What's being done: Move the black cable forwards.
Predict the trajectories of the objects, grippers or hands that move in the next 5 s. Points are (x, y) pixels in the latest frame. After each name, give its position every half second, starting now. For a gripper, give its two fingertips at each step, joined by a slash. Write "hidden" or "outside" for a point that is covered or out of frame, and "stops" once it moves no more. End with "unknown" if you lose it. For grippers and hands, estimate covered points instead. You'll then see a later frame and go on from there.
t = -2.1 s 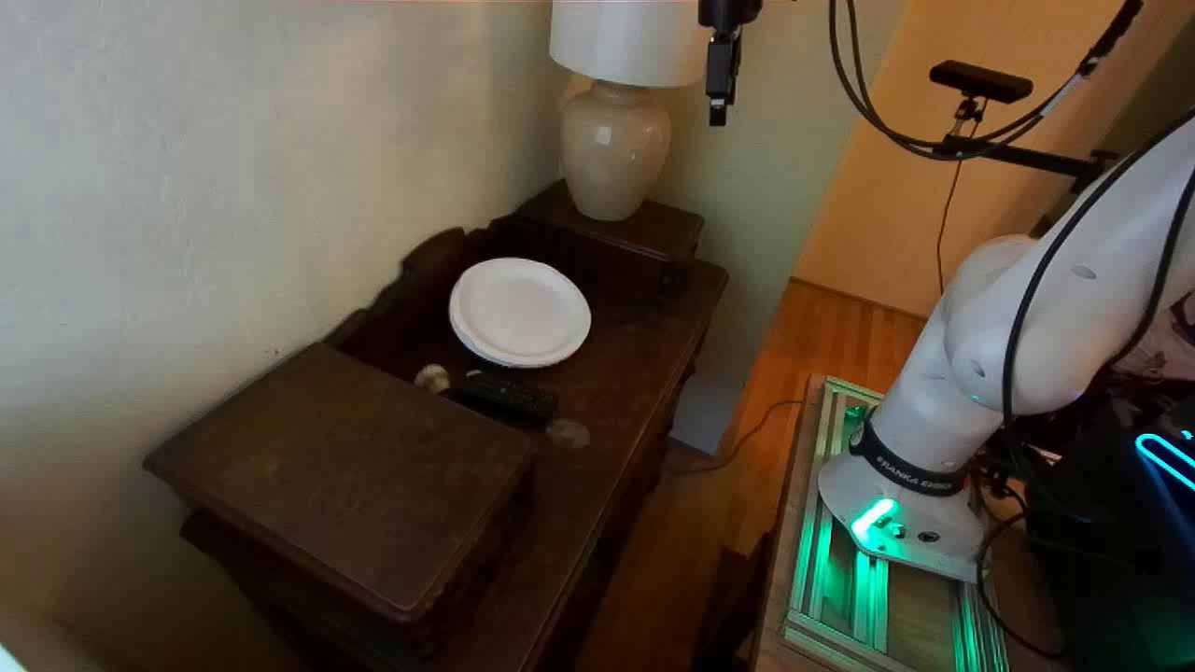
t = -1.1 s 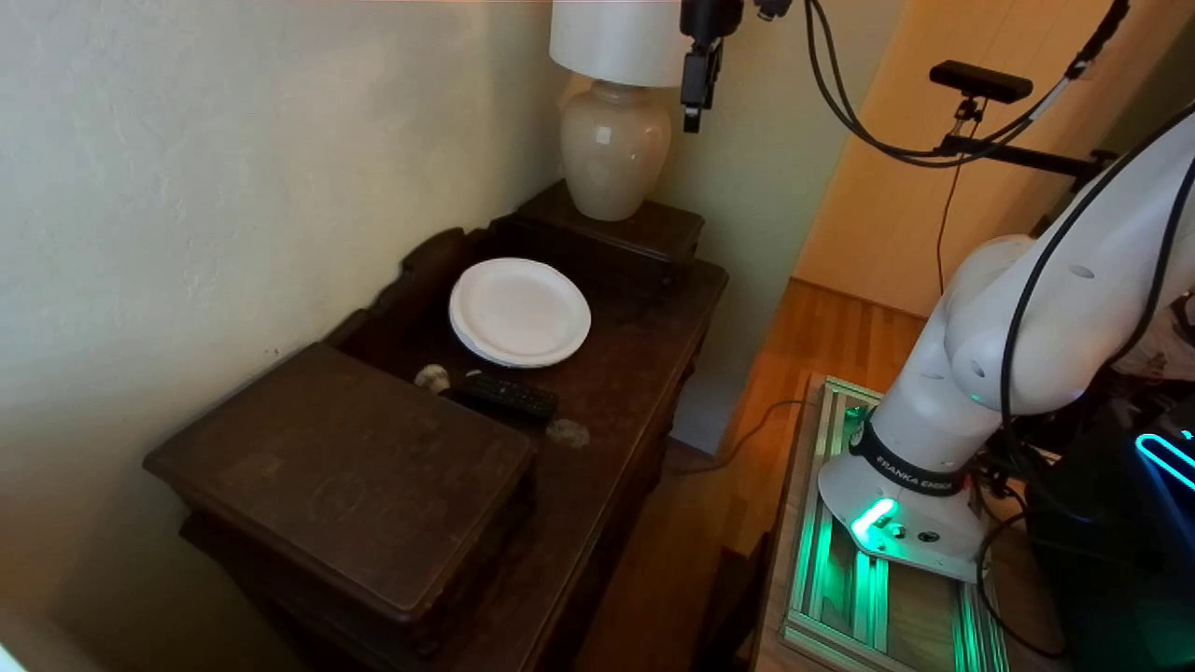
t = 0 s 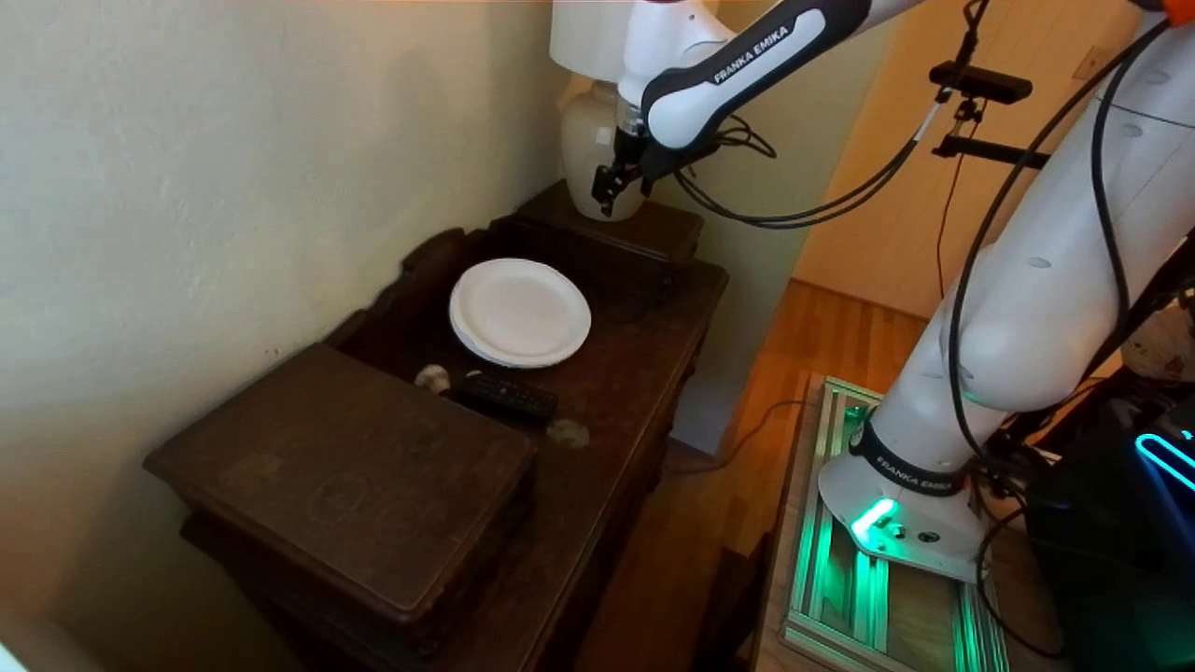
black cable: (556, 250) (556, 250) (556, 250) (556, 250) (556, 250) (556, 250) (556, 250) (555, 237) (553, 220) (551, 203) (548, 179)
gripper: (643, 193)/(608, 211) (635, 217)/(599, 233) (631, 219)/(595, 236) (618, 232)/(582, 246) (614, 240)/(579, 254) (606, 242)/(571, 255) (602, 253)/(571, 263) (593, 255)/(582, 259) (584, 240)/(581, 242) (582, 196)/(579, 197) (574, 146)/(570, 148)

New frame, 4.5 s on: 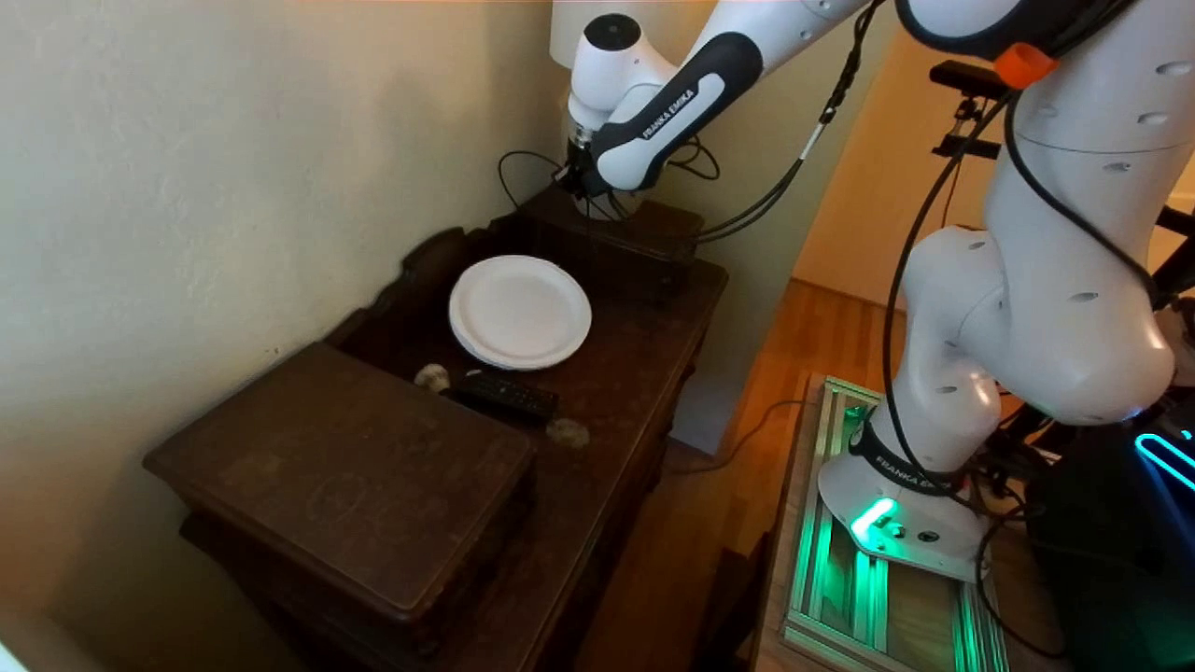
black cable: (551, 202) (547, 177) (544, 153) (528, 137) (510, 122) (491, 110) (463, 142) (454, 148) (421, 138) (376, 123) (329, 146)
white paper plate: (521, 312) (523, 318) (524, 324) (525, 327) (525, 329) (525, 330) (525, 330) (523, 333) (516, 336) (505, 339) (484, 350)
gripper: (582, 192)/(578, 194) (573, 143)/(569, 145) (561, 102)/(557, 104) (551, 65)/(547, 67) (534, 7)/(529, 8) (493, 34)/(488, 36) (460, 85)/(456, 88) (452, 91)/(450, 92) (443, 89)/(441, 91) (349, 36)/(346, 36) (295, 32)/(293, 30)

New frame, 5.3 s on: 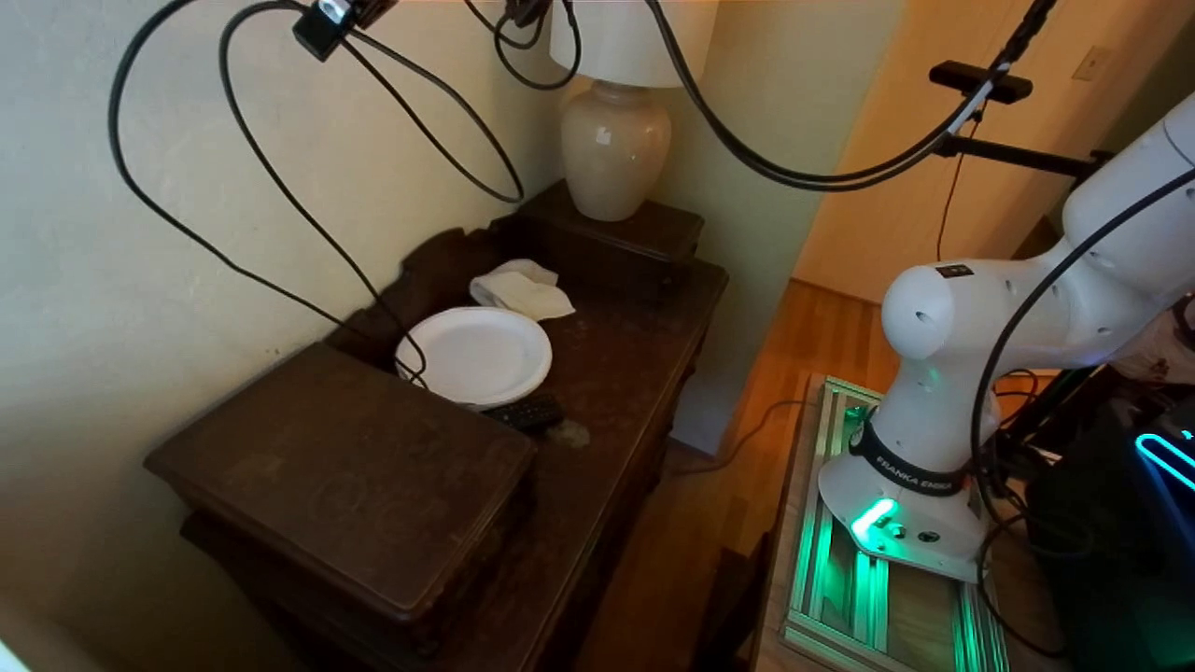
black cable: (304, 159) (346, 154) (437, 171) (506, 169) (564, 173) (622, 177) (658, 190) (661, 216) (657, 251) (647, 298) (638, 327)
gripper: (314, 47)/(313, 44) outside outside outside outside (679, 12)/(677, 11) (701, 98)/(698, 99) (696, 108)/(693, 110) (684, 181)/(681, 182) (675, 236)/(672, 236) (674, 270)/(671, 272)

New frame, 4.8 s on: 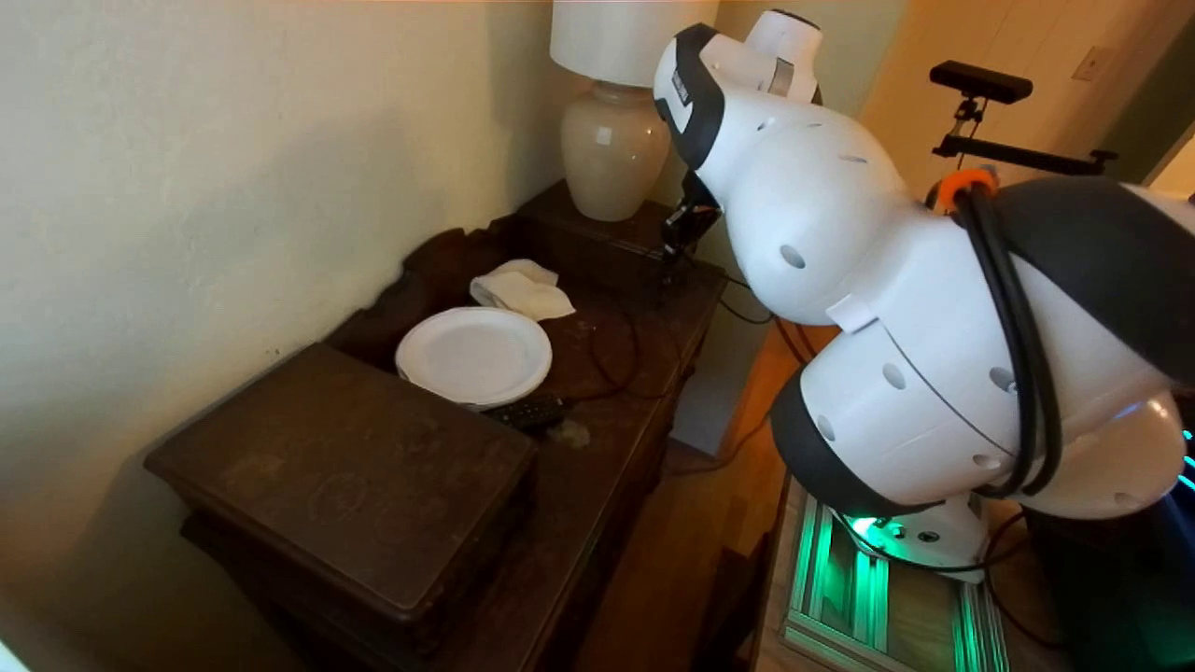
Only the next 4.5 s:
black cable: (642, 325) (630, 330) (618, 336) (611, 342) (615, 349) (619, 352) stops
gripper: (673, 261)/(670, 262) (674, 271)/(671, 272) (649, 283)/(645, 285) (621, 305)/(618, 307) (613, 325)/(610, 327) (605, 337)/(602, 338) (613, 315)/(602, 321) (627, 276)/(598, 290) (637, 243)/(601, 252) (645, 191)/(607, 199)

